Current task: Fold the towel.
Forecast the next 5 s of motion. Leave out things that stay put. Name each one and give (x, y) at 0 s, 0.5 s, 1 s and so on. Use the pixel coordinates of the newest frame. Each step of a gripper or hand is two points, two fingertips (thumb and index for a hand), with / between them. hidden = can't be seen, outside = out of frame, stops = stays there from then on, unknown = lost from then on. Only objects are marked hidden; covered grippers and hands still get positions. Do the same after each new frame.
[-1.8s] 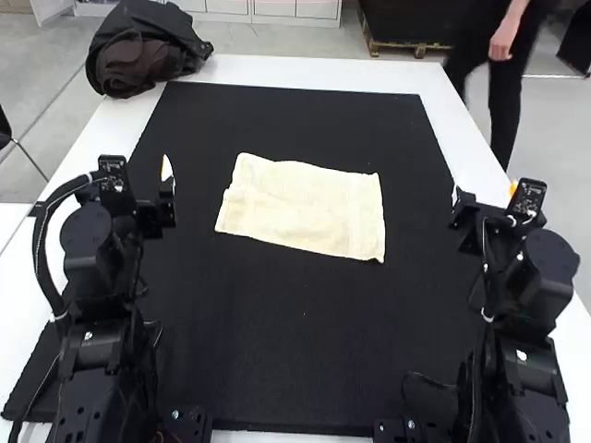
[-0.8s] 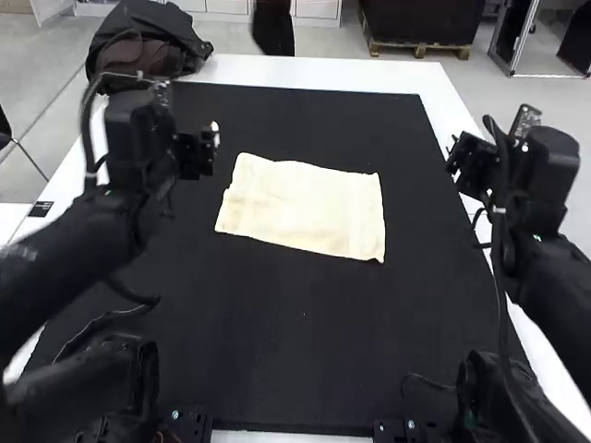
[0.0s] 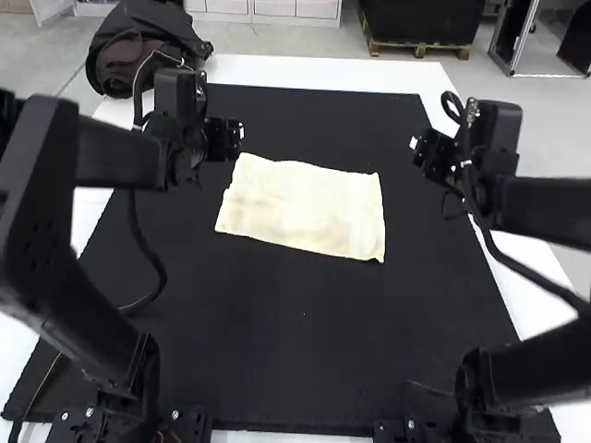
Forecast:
human hand: outside outside outside outside (48, 27)/(46, 39) (37, 41)/(35, 55) (26, 55)/(25, 71) (21, 64)/(20, 80) (20, 68)/(19, 85) (24, 56)/(24, 73) (31, 46)/(30, 63)
robot's left gripper: (202, 129)/(239, 125) (203, 126)/(238, 120) (210, 124)/(243, 118) (217, 122)/(248, 116) (223, 125)/(254, 118) (224, 118)/(255, 111) (226, 129)/(256, 122) (226, 133)/(256, 126) stops
robot's right gripper: (414, 137)/(449, 147) (395, 139)/(426, 150) (379, 137)/(408, 147) (372, 154)/(398, 164) (360, 161)/(386, 170) (358, 159)/(383, 167) (359, 164)/(384, 173) (362, 164)/(387, 173) (367, 169)/(384, 174) (366, 174)/(375, 176) (369, 176)/(369, 176)

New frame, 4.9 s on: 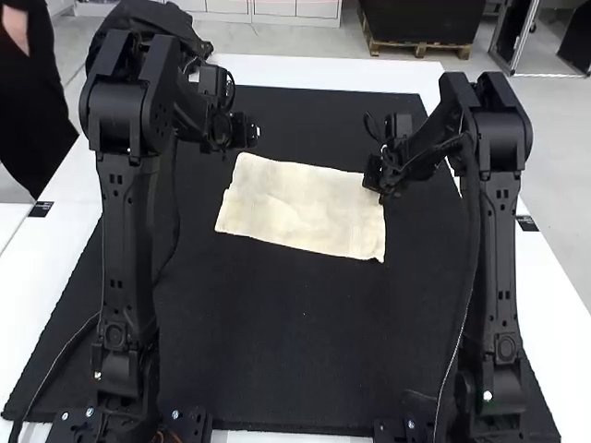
human hand: (28, 46)/(28, 63) (42, 46)/(41, 63) (57, 46)/(54, 64) (60, 45)/(57, 63) (63, 45)/(60, 63) (64, 45)/(61, 63) (61, 47)/(58, 65) (57, 49)/(55, 67) (56, 50)/(47, 68) outside outside
robot's left gripper: (228, 137)/(257, 130) (228, 137)/(257, 130) (224, 167)/(251, 158) (229, 167)/(257, 158) (235, 160)/(262, 152) (236, 149)/(262, 142) (235, 160)/(262, 152) (237, 161)/(256, 156) (242, 162)/(243, 162) (242, 163)/(242, 163) (246, 167)/(246, 167)

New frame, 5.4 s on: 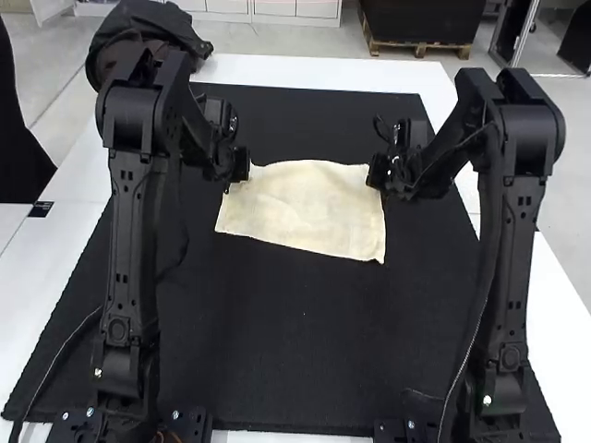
cream towel: (305, 207) (305, 204) (305, 206) (305, 208) (306, 210) (306, 214) (306, 217) (302, 220) (299, 220) (299, 224) (300, 226)
robot's left gripper: (244, 169)/(244, 169) (242, 158)/(242, 158) (238, 155)/(238, 155) (226, 167)/(227, 167) (226, 166)/(226, 166) (225, 175)/(225, 175) (225, 183)/(225, 183) (225, 174)/(225, 174) (225, 174)/(225, 174) (224, 191)/(224, 191) (224, 189)/(224, 189)
robot's right gripper: (371, 166)/(371, 166) (373, 163)/(373, 163) (377, 157)/(377, 157) (380, 166)/(380, 166) (382, 175)/(382, 175) (383, 187)/(383, 187) (386, 188)/(386, 188) (380, 200)/(380, 200) (380, 211)/(380, 211) (385, 217)/(385, 217) (385, 229)/(385, 229)

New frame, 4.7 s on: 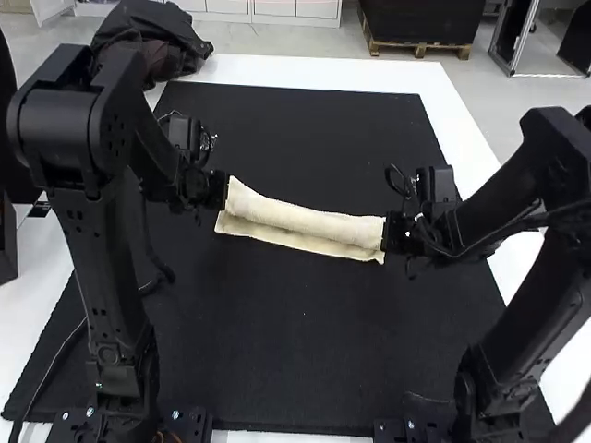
robot's left gripper: (224, 189)/(224, 189) (224, 197)/(224, 197) (225, 205)/(225, 205) (225, 203)/(225, 203) (225, 202)/(225, 202) (223, 198)/(227, 199) (211, 197)/(239, 198) (204, 190)/(234, 188) (196, 128)/(229, 125) (179, 102)/(216, 96) (165, 97)/(206, 91)
robot's right gripper: (386, 224)/(386, 224) (384, 229)/(384, 229) (385, 232)/(385, 232) (387, 221)/(387, 221) (386, 215)/(386, 215) (386, 220)/(386, 220) (386, 215)/(388, 215) (373, 216)/(404, 219) (374, 179)/(401, 195) (378, 204)/(402, 223) (373, 213)/(397, 232)

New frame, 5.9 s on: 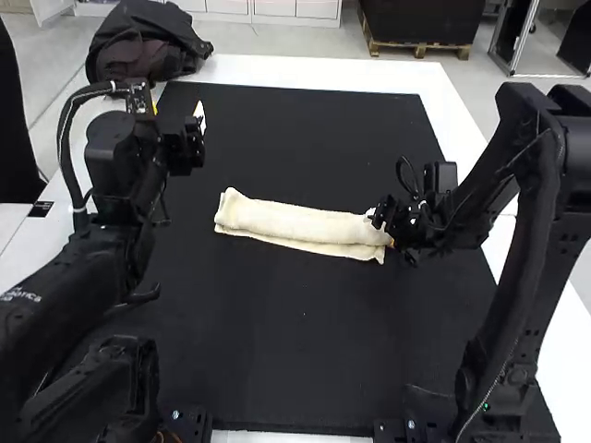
cream towel: (303, 228) (303, 228) (302, 228) (303, 228) (315, 227) stops
robot's left gripper: (157, 113)/(199, 107) (155, 120)/(197, 114) (152, 138)/(194, 132) (137, 143)/(182, 139) (139, 147)/(184, 143) (147, 153)/(192, 150) stops
robot's right gripper: (366, 215)/(389, 233) (361, 215)/(385, 231) (374, 228)/(374, 228) (377, 230)/(377, 230) (393, 217)/(393, 217) (384, 206)/(384, 206) (386, 212)/(386, 212) (398, 224)/(398, 224) (382, 219)/(409, 232) stops

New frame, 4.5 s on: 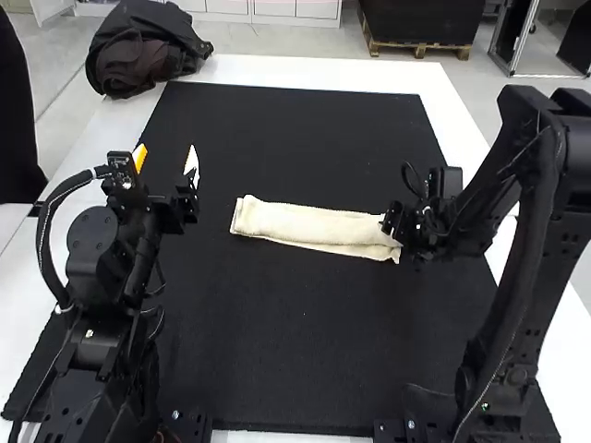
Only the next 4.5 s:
human hand: outside outside outside (78, 108)/(69, 114) (65, 110)/(57, 117) (53, 112)/(44, 119) (41, 114)/(31, 121) stops
robot's right gripper: (381, 218)/(408, 231) (379, 216)/(407, 230) (385, 220)/(405, 230) (377, 213)/(403, 229) (392, 212)/(414, 234) (388, 211)/(410, 233) (386, 209)/(408, 232) (370, 210)/(392, 231) (377, 234)/(377, 234) (393, 232)/(393, 232)

